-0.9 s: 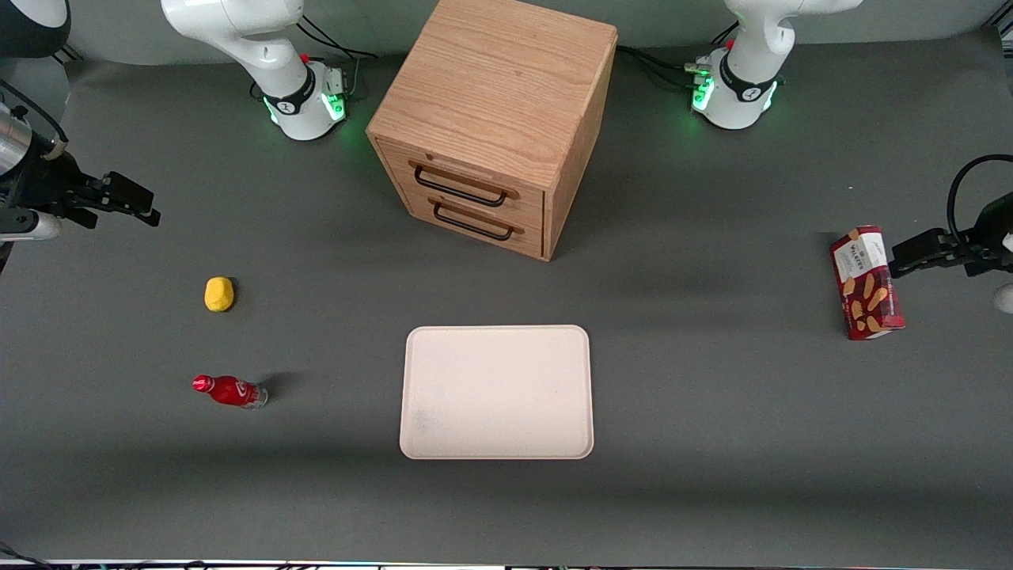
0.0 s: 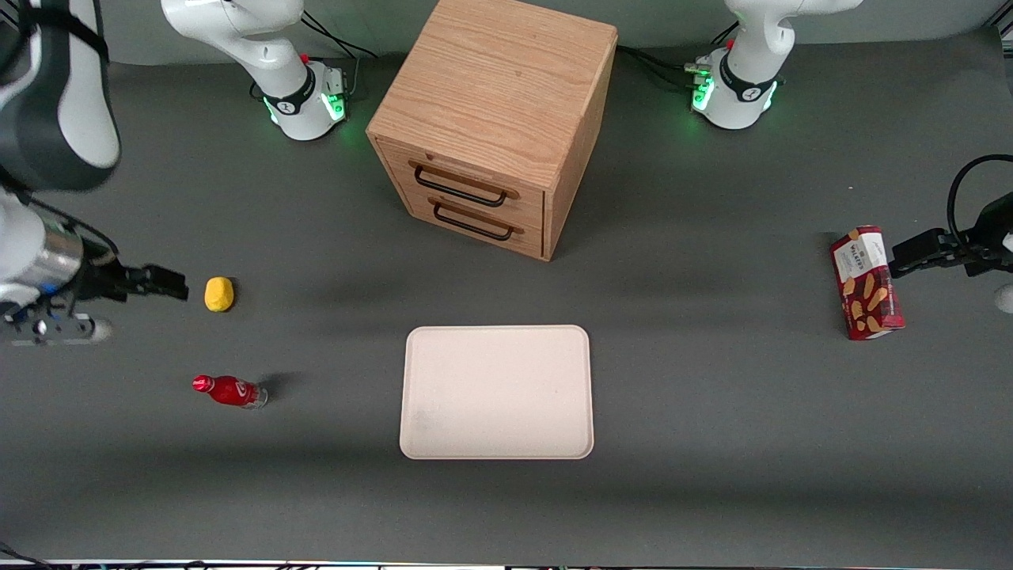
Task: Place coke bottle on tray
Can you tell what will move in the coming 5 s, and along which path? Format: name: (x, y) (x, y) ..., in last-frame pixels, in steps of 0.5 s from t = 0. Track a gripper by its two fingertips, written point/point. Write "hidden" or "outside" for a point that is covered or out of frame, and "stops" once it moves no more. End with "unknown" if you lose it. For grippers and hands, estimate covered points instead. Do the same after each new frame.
red coke bottle: (233, 391) (233, 391) (233, 391) (233, 391) (228, 393) (227, 394) (246, 381) (265, 368) (315, 372) (398, 402) (420, 417)
gripper: (129, 297)/(185, 295) (170, 365)/(222, 360) (177, 383)/(227, 377) (179, 386)/(227, 379) (197, 387)/(213, 384) (195, 389)/(212, 386) (167, 373)/(186, 369) (167, 345)/(188, 338) (277, 350)/(298, 345) (371, 392)/(390, 387) (394, 406)/(412, 402)

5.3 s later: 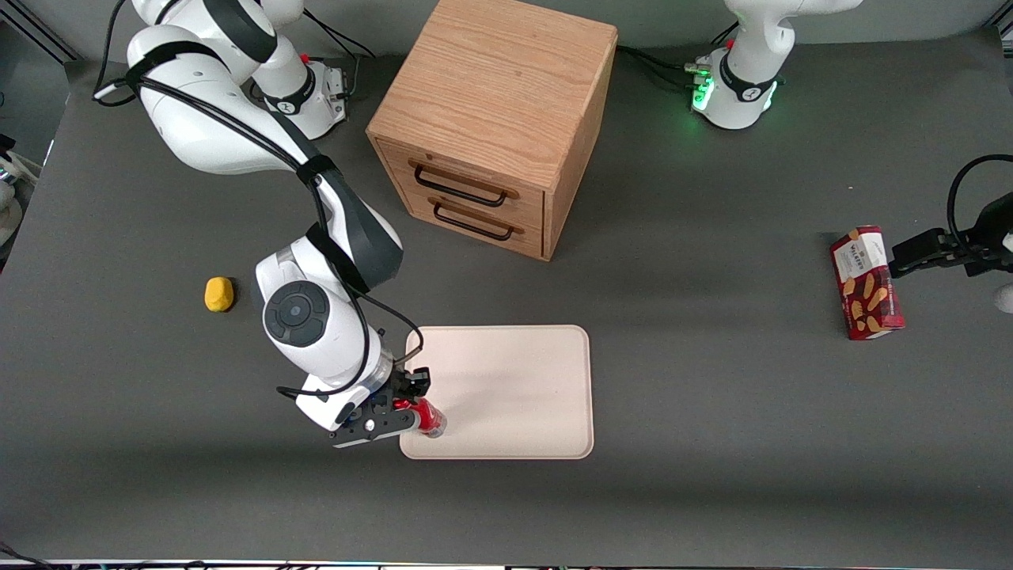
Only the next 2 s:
gripper: (397, 404)/(414, 400) (394, 404)/(411, 400) (389, 404)/(417, 399) (373, 407)/(422, 399) (316, 386)/(369, 381)

